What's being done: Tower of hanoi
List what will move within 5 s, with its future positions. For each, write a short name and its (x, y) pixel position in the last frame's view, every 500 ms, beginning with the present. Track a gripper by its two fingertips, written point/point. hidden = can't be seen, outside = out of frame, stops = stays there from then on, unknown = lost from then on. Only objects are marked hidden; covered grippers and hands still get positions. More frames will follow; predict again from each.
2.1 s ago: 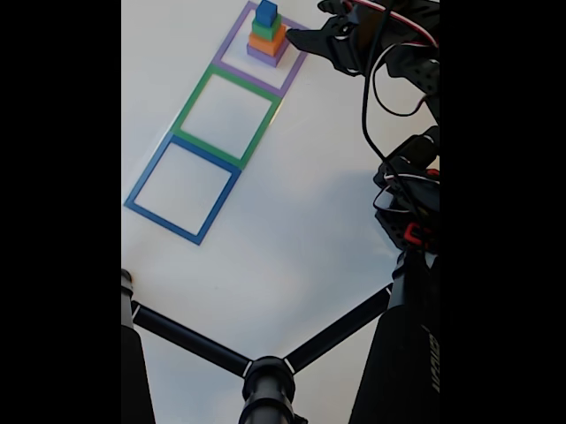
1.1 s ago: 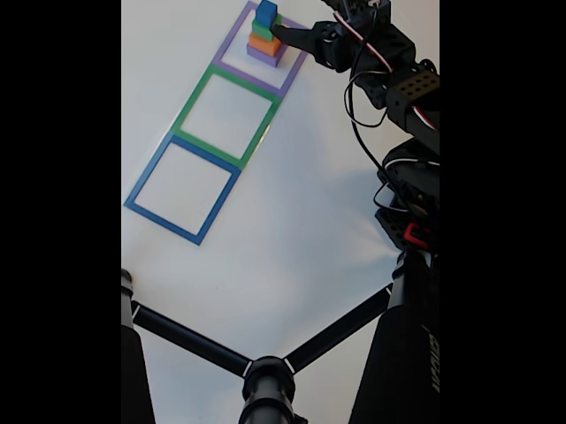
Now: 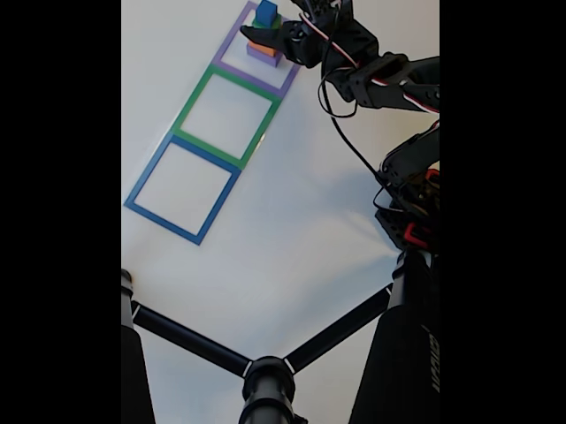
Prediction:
small blue cube: (266, 13) (266, 13) (266, 12) (264, 10) (267, 10) (293, 9) (318, 22) (332, 49) (314, 55) (254, 74) (247, 82)
black robot gripper: (241, 29)/(286, 0) (236, 41)/(277, 4) (242, 30)/(271, 4) (249, 20)/(270, 3) (256, 17)/(275, 2) (281, 22)/(304, 1) (305, 39)/(329, 11) (318, 66)/(339, 36) (302, 71)/(320, 43) (245, 86)/(261, 64) (238, 92)/(254, 73)

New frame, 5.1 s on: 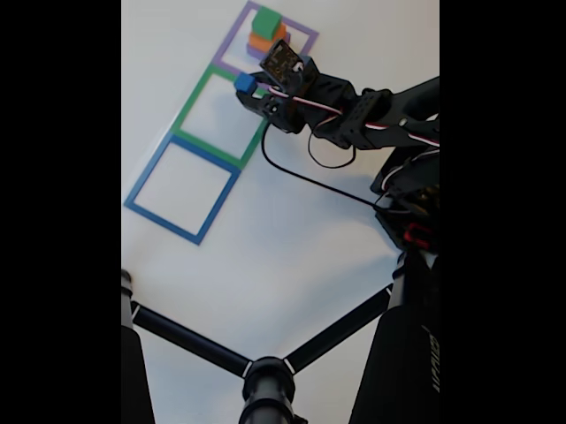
small blue cube: (246, 84) (236, 96) (233, 104) (235, 109) (239, 115) stops
black robot gripper: (237, 94)/(253, 75) (228, 105)/(241, 87) (225, 112)/(237, 94) (226, 119)/(238, 99) (228, 125)/(241, 103) (226, 126)/(242, 94) (246, 77)/(259, 59) (308, 48)/(316, 37) (373, 48)/(382, 37) (343, 35)/(367, 16) (294, 43)/(332, 15)

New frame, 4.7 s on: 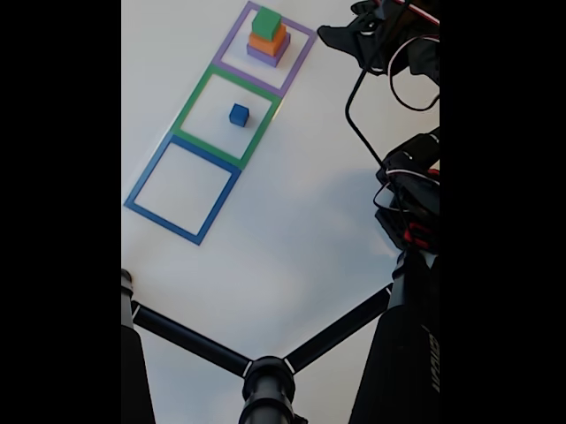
green cube: (266, 24) (266, 24) (266, 24) (266, 24) (266, 24) (266, 24) (265, 24) (261, 23) (257, 19) (267, 35) (281, 56)
black robot gripper: (318, 31)/(352, 8) (278, 50)/(318, 20) (266, 49)/(308, 17) (255, 47)/(297, 13) (246, 44)/(288, 9) (240, 43)/(281, 8) (242, 39)/(275, 11) (247, 32)/(270, 12) (245, 30)/(268, 10) (255, 49)/(278, 22) (270, 74)/(292, 37)

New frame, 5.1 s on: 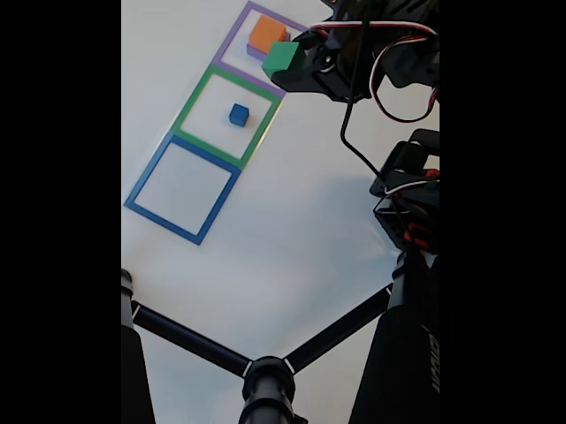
green cube: (284, 60) (281, 85) (280, 122) (264, 156) (208, 169) (193, 173) (191, 178) stops
black robot gripper: (272, 79)/(294, 40) (272, 105)/(288, 63) (274, 143)/(283, 100) (260, 175)/(264, 137) (204, 185)/(210, 153) (190, 189)/(196, 157) (187, 192)/(193, 162) (186, 204)/(190, 164) (185, 178)/(191, 141) (234, 122)/(238, 104) (302, 80)/(308, 65)

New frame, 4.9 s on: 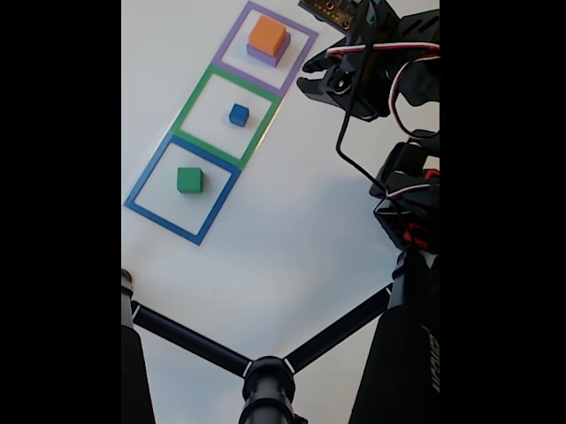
small blue cube: (239, 115) (239, 115) (239, 115) (239, 115) (239, 115) (239, 115) (239, 115) (239, 115) (238, 114) (237, 108) (261, 105)
black robot gripper: (298, 82)/(303, 68) (318, 71)/(327, 55) (254, 105)/(279, 64) (240, 117)/(265, 72) (225, 128)/(251, 80) (226, 131)/(248, 88) (226, 134)/(246, 96) (227, 130)/(242, 101) (231, 123)/(242, 104) (230, 118)/(243, 98) (255, 118)/(266, 92)

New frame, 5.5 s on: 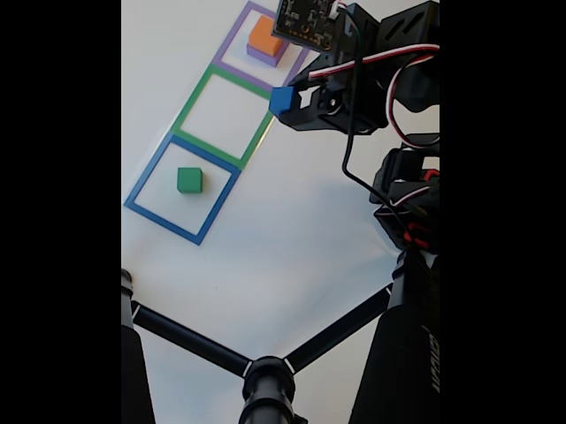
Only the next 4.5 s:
small blue cube: (285, 102) (247, 125) (208, 149) (198, 160) (195, 168) (191, 175) (189, 176) stops
black robot gripper: (280, 118)/(289, 86) (243, 140)/(250, 111) (206, 162)/(211, 136) (195, 172)/(200, 148) (192, 180)/(196, 157) (189, 187)/(192, 163) (187, 194)/(191, 163) (186, 201)/(189, 163) (218, 155)/(221, 129) (249, 109)/(252, 95)

